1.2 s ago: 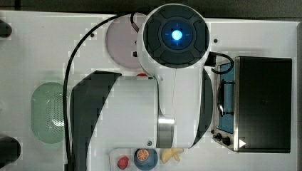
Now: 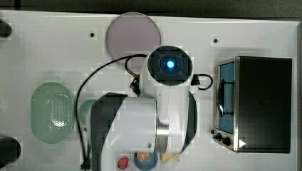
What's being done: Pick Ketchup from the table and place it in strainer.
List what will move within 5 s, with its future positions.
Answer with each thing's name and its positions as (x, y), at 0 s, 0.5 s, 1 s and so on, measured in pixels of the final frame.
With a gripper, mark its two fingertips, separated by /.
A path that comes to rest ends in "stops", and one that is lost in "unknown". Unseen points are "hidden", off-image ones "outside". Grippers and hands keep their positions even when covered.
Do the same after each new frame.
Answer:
red ketchup bottle: hidden (142, 89) (142, 89) (143, 89) (144, 90) (145, 91) hidden (121, 71) (88, 85) (54, 98) (52, 103)
gripper: (165, 106)/(141, 91) (165, 95)/(141, 94) (159, 87)/(138, 89) (158, 95)/(139, 98) (154, 97)/(140, 99) (155, 102)/(141, 104) (159, 88)/(141, 90) (128, 88)/(107, 89) (76, 110)/(58, 111) (45, 113)/(26, 114) (51, 116)/(33, 114)

